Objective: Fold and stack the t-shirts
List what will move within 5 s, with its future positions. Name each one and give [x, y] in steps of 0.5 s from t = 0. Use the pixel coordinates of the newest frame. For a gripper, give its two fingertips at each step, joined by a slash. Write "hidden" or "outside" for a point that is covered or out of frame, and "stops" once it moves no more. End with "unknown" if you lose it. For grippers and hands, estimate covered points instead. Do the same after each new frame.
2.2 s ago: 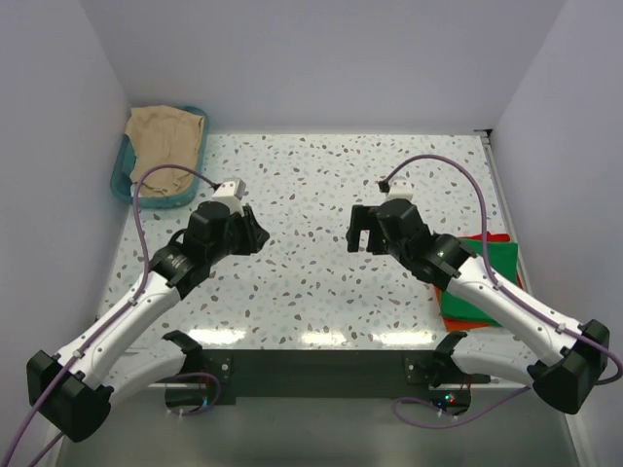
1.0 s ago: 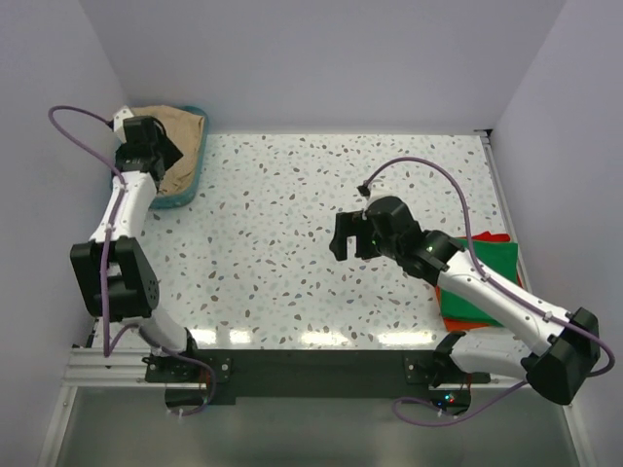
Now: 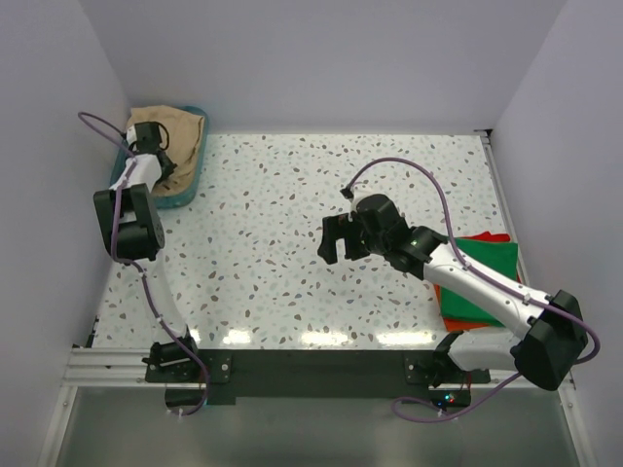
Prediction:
tan t-shirt: [165, 150] [165, 148] [169, 142] [191, 122] [241, 181] [260, 201] [270, 205] [270, 205] [270, 204] [275, 206] [293, 213]
robot's left gripper: [165, 175]/[165, 175] [149, 130]/[149, 130] [146, 82]/[146, 82] [190, 33]/[190, 33] [297, 145]/[297, 145] [340, 198]/[350, 201] [244, 173]/[261, 169] [195, 225]/[218, 214] [182, 223]/[204, 209] [199, 194]/[199, 194] [193, 170]/[193, 170]
robot's right gripper: [319, 252]/[348, 243] [317, 253]/[346, 244] [317, 247]/[347, 238] [316, 232]/[347, 223] [322, 233]/[354, 226] [326, 250]/[357, 245] [320, 246]/[347, 243] [336, 238]/[336, 238] [338, 229]/[338, 229] [347, 222]/[347, 222] [375, 200]/[375, 200]

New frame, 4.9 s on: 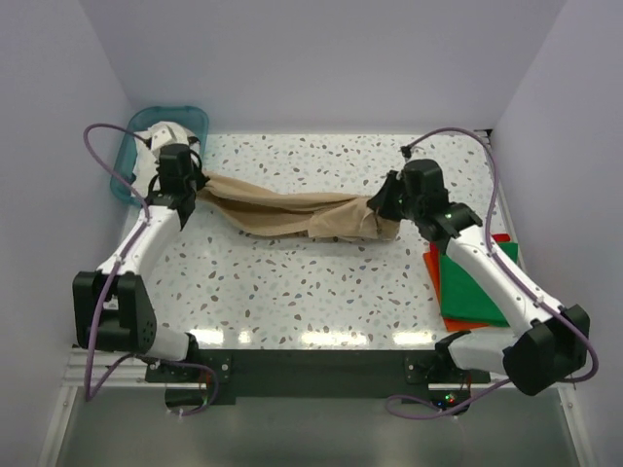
tan t-shirt: [295, 211] [287, 226] [297, 244] [297, 244] [297, 244] [297, 244] [297, 244] [298, 243] [308, 232] [311, 225] [310, 219]
robot's left gripper: [196, 173]/[196, 173] [192, 183]/[192, 183] [221, 195]/[224, 192] [198, 238]/[214, 226] [196, 281]/[209, 267] [200, 275]/[201, 273] [200, 272]/[200, 272] [198, 268]/[198, 268] [199, 266]/[199, 266] [197, 258]/[197, 258] [195, 258]/[195, 258]
robot's right gripper: [370, 203]/[370, 203] [389, 197]/[389, 197] [375, 215]/[384, 217] [375, 239]/[392, 242] [374, 247]/[390, 249] [376, 249]/[390, 251] [381, 252]/[386, 253] [372, 218]/[372, 218] [371, 158]/[371, 158] [380, 150]/[380, 150] [392, 133]/[395, 135]

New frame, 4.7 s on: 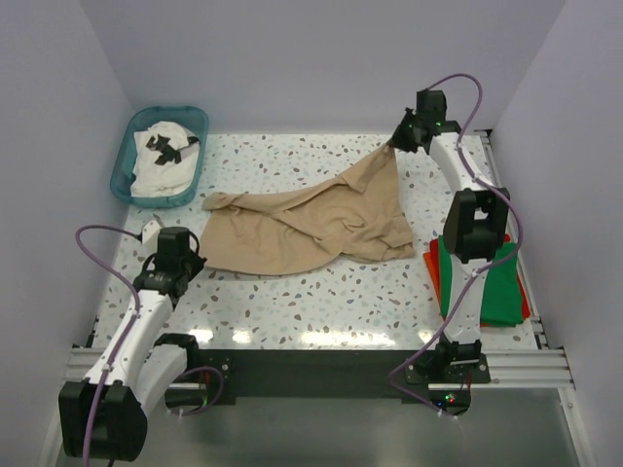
tan t-shirt: [312, 221] [308, 218] [307, 217] [307, 217] [307, 217] [311, 208] [312, 197] [321, 206] [315, 163] [315, 94] [316, 142]
robot's left gripper: [196, 261]/[196, 261] [195, 258]/[195, 258] [202, 256]/[202, 256] [205, 255]/[205, 255] [205, 254]/[205, 254] [196, 229]/[196, 229] [152, 155]/[152, 155] [131, 109]/[131, 109] [181, 47]/[181, 47] [152, 9]/[152, 9] [190, 146]/[190, 146]
robot's right gripper: [390, 143]/[390, 143] [388, 141]/[406, 152] [408, 209]/[427, 218] [402, 221]/[417, 229] [408, 224]/[408, 225] [422, 201]/[423, 201] [474, 141]/[475, 141] [513, 94]/[514, 95] [449, 23]/[450, 23] outside [432, 164]/[432, 164]

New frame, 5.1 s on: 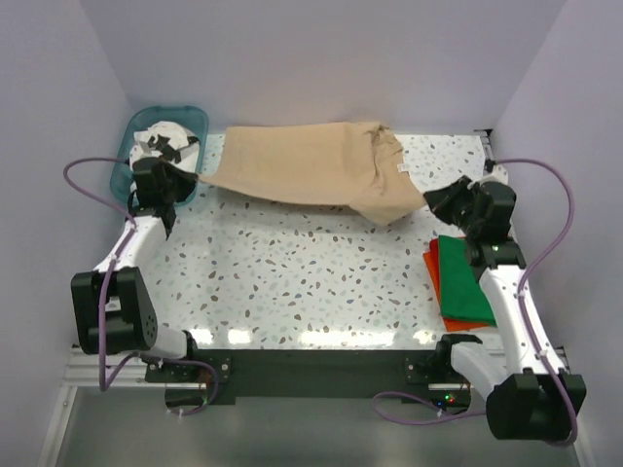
tan t-shirt: [316, 168] [310, 205] [310, 209] [308, 204] [307, 198] [307, 193] [306, 191] stops
robot's left gripper: [195, 175]/[195, 175] [191, 247]/[191, 247] [187, 255]/[187, 255] [190, 244]/[190, 244] [193, 216]/[193, 216] [195, 212]/[195, 212] [195, 211]/[195, 211] [195, 207]/[195, 207] [196, 205]/[196, 205] [195, 203]/[203, 194] [199, 217]/[208, 207]
robot's right gripper: [427, 193]/[427, 194] [412, 272]/[413, 272] [399, 296]/[400, 296] [388, 257]/[389, 257] [391, 214]/[391, 215] [397, 195]/[398, 196] [392, 175]/[393, 175] [393, 170]/[394, 170] [397, 172]/[398, 172] [396, 180]/[396, 181] [383, 184]/[397, 192]

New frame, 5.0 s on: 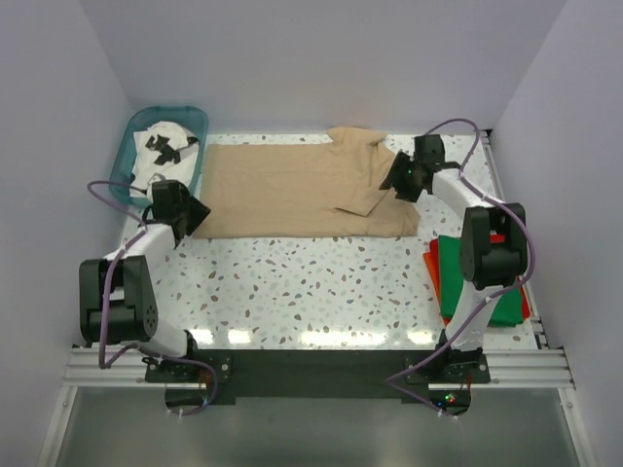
tan t-shirt: [306, 188] [306, 188] [306, 188] [306, 188] [306, 188] [306, 188] [306, 188] [306, 188] [308, 189] [308, 195] [307, 213]
robot's left gripper: [200, 220]/[209, 210] [201, 238]/[209, 227] [201, 238]/[209, 227] [201, 238]/[209, 227] [190, 245]/[200, 233] [192, 248]/[201, 236] [192, 242]/[200, 230] [193, 238]/[197, 233] [194, 236]/[194, 236] [187, 238]/[187, 238] [178, 255]/[178, 255]
robot's right gripper: [381, 188]/[395, 196] [361, 206]/[371, 210] [361, 200]/[363, 201] [344, 179]/[350, 182] [357, 187]/[370, 192] [395, 228]/[407, 234] [406, 227]/[417, 234] [408, 228]/[414, 232] [420, 226]/[421, 227] [425, 228]/[426, 228] [430, 249]/[431, 249]

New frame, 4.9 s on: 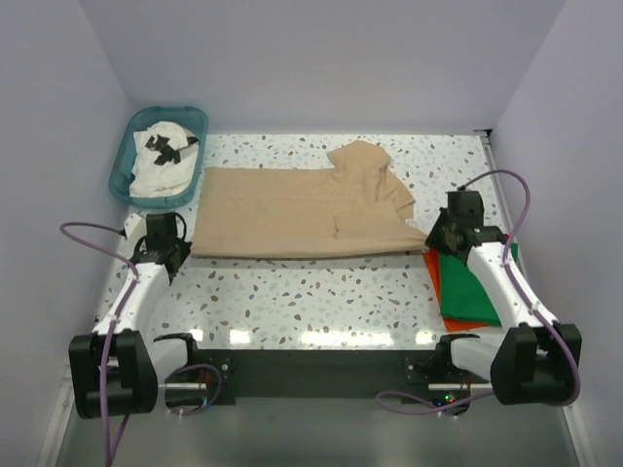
tan t-shirt: [308, 207] [306, 229] stops
robot's left gripper: [180, 251]/[180, 251] [173, 269]/[177, 263] [180, 227]/[188, 218] [204, 181]/[214, 175] [208, 177]/[217, 172] [211, 178]/[217, 175] [214, 177]/[214, 177] [215, 179]/[215, 179] [216, 180]/[216, 180] [216, 180]/[216, 180] [212, 170]/[212, 170]
robot's right gripper: [429, 243]/[430, 243] [426, 260]/[438, 266] [413, 228]/[427, 235] [399, 166]/[411, 173] [391, 159]/[403, 164] [388, 162]/[400, 168] [385, 157]/[399, 163] [382, 162]/[395, 168] [375, 163]/[383, 166] [382, 166]/[382, 166] [390, 145]/[390, 145]

